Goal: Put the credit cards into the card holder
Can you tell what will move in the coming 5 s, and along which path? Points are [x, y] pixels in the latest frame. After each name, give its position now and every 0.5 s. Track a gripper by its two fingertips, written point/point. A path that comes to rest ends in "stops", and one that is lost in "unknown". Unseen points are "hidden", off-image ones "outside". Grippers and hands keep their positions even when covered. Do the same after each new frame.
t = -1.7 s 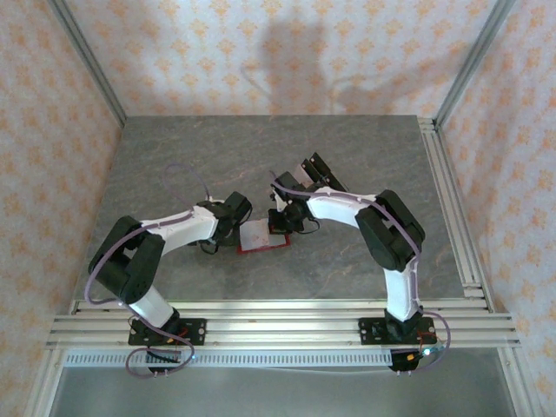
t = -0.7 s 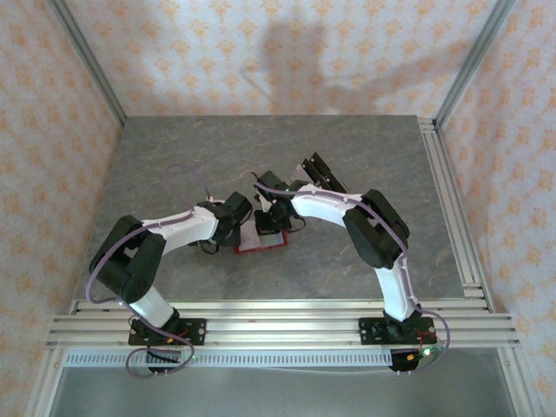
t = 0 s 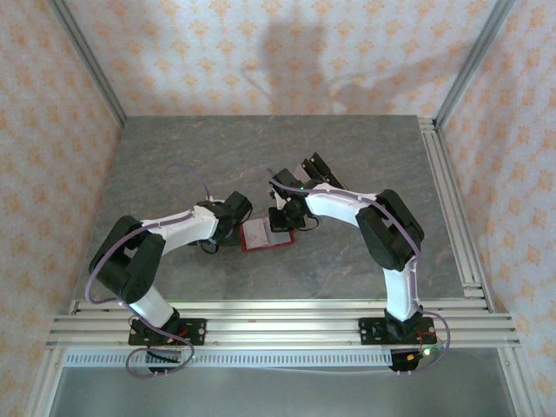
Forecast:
robot's left gripper: [197, 236]/[227, 236] [197, 236]/[227, 237] [197, 237]/[228, 237] [198, 236]/[228, 237] [198, 237]/[228, 237] [196, 236]/[227, 236] [198, 227]/[229, 226] [199, 226]/[230, 226] stops
robot's right gripper: [275, 230]/[275, 230] [267, 229]/[267, 229] [268, 233]/[268, 233] [259, 234]/[259, 234] [257, 234]/[257, 234] [260, 232]/[261, 232] [271, 229]/[271, 229] [283, 228]/[285, 227] [275, 217]/[287, 215] [278, 223]/[290, 220] [275, 225]/[283, 224]

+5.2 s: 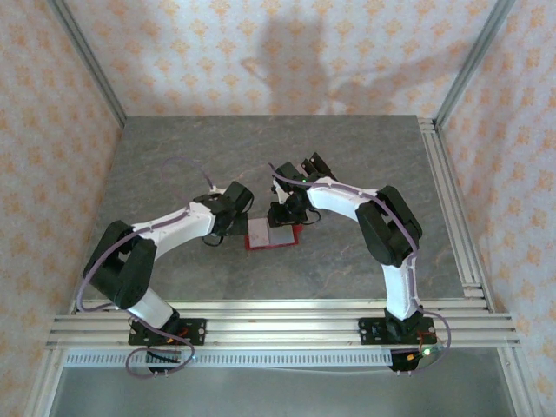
robot's left gripper: [206, 226]/[237, 225] [226, 233]/[256, 234] [238, 234]/[268, 235] [227, 231]/[258, 230] [224, 231]/[255, 230] [224, 231]/[255, 230] [224, 231]/[255, 230] [227, 231]/[258, 232] [230, 230]/[261, 233] [226, 231]/[257, 233] [225, 239]/[256, 241]
robot's right gripper: [273, 225]/[281, 224] [269, 225]/[277, 224] [267, 225]/[276, 225] [271, 216]/[284, 213] [273, 225]/[287, 220] [275, 225]/[282, 222] [268, 227]/[277, 225] [264, 229]/[274, 227] stops

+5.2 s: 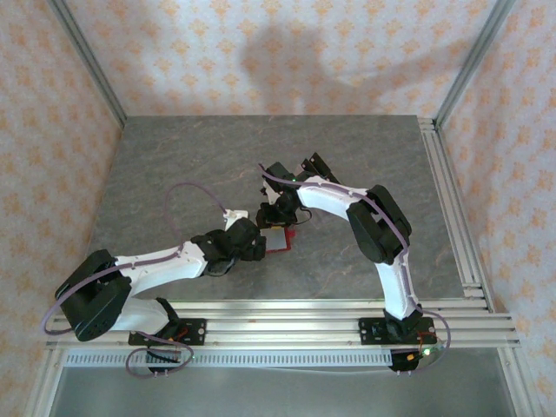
robot's left gripper: [228, 239]/[259, 242] [230, 239]/[260, 242] [228, 241]/[258, 244] [227, 242]/[257, 245] [225, 236]/[255, 237] [209, 236]/[241, 235] [204, 239]/[236, 237] [215, 236]/[246, 236] stops
robot's right gripper: [261, 228]/[271, 227] [259, 229]/[268, 229] [257, 227]/[268, 227] [263, 219]/[275, 220] [252, 226]/[264, 228] [236, 226]/[248, 228] [234, 219]/[245, 221] [282, 172]/[294, 172] [297, 179]/[309, 175] stops

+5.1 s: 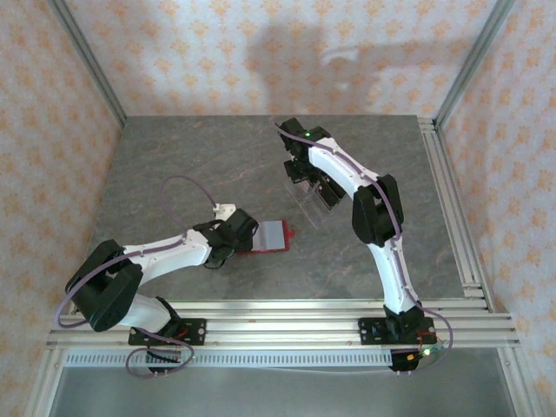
pale pink credit card: [303, 179] [302, 176] [292, 190] [282, 203] [272, 216] [270, 226] [268, 230] [266, 231] stops
robot's left gripper: [211, 236]/[242, 235] [210, 236]/[241, 236] [208, 228]/[239, 228] [218, 227]/[249, 229] [214, 233]/[244, 235] [208, 236]/[239, 237] stops
robot's right gripper: [301, 178]/[304, 177] [300, 173]/[300, 173] [293, 171]/[293, 171] [287, 220]/[287, 220] [277, 218]/[277, 218] [275, 226]/[275, 226] [272, 231]/[272, 231] [270, 231]/[270, 231] [268, 233]/[268, 233] stops

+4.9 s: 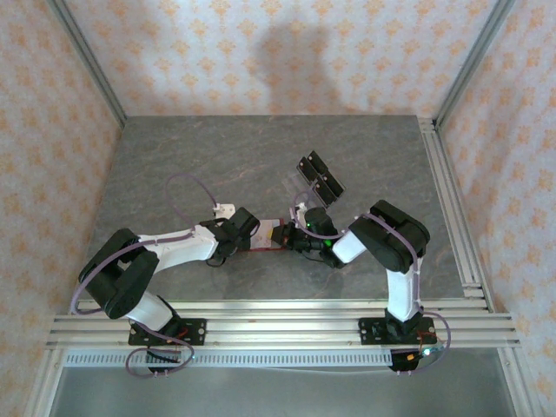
pale pink credit card: [265, 233] [260, 233] [256, 233] stops
robot's left gripper: [208, 236]/[239, 236] [208, 236]/[239, 236] [205, 238]/[235, 236] [195, 237]/[225, 233] [195, 241]/[225, 239] stops

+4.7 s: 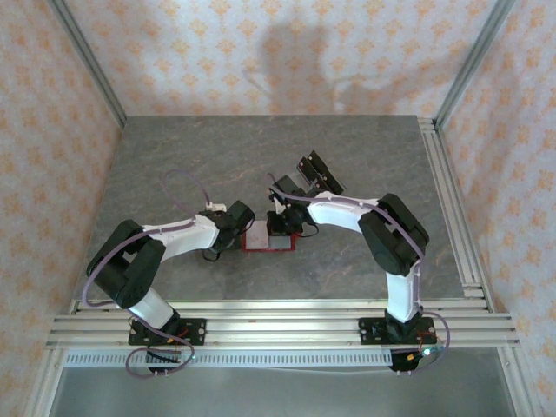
robot's left gripper: [197, 239]/[227, 238] [198, 239]/[228, 238] [198, 239]/[228, 238] [198, 239]/[228, 238] [198, 239]/[228, 239] [198, 239]/[228, 239] [198, 239]/[228, 239] [203, 233]/[234, 230] [218, 227]/[247, 221] [230, 230]/[257, 224] [235, 229]/[262, 222]
robot's right gripper: [271, 233]/[272, 233] [264, 233]/[265, 233] [259, 233]/[260, 233] [265, 223]/[265, 223] [267, 230]/[267, 230] [265, 231]/[265, 231] [261, 230]/[263, 230] [278, 219]/[291, 218] [292, 228]/[304, 227] [300, 228]/[300, 228] [296, 232]/[296, 232]

